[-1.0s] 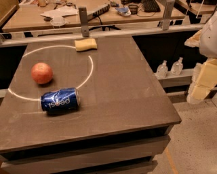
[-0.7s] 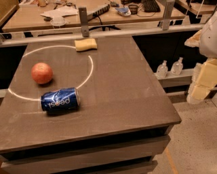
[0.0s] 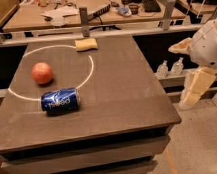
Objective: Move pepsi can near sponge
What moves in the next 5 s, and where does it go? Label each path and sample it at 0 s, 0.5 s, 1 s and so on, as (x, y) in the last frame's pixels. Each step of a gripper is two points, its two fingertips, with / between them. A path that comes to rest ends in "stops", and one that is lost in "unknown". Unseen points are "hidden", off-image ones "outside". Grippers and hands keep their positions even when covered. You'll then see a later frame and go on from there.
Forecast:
blue pepsi can: (60, 100) (60, 100) (60, 100) (60, 100) (60, 100) (60, 100) (60, 100) (60, 100) (59, 100) (69, 92) (91, 77)
robot gripper: (169, 50)/(182, 107) (150, 55)/(167, 113) (144, 58)/(160, 116) (131, 64)/(142, 119) (114, 67)/(122, 119) (95, 68)/(100, 116) (76, 69)/(78, 114) (66, 75)/(70, 111) (60, 87)/(63, 106) (71, 81)/(72, 98) (96, 67)/(90, 83)

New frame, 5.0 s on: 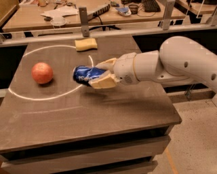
blue pepsi can: (91, 77) (105, 67) (109, 64) (112, 60) (116, 55) (111, 52) (108, 50) (105, 50) (102, 49) stops
robot gripper: (96, 67)/(90, 83) (112, 59)/(102, 73) (116, 57)/(105, 69) (120, 55)/(107, 66) (124, 51)/(112, 60) (119, 47)/(107, 57) (116, 45)/(103, 57) (114, 44)/(98, 59) (112, 43)/(93, 62) (120, 39)/(92, 63) (141, 37)/(103, 59)

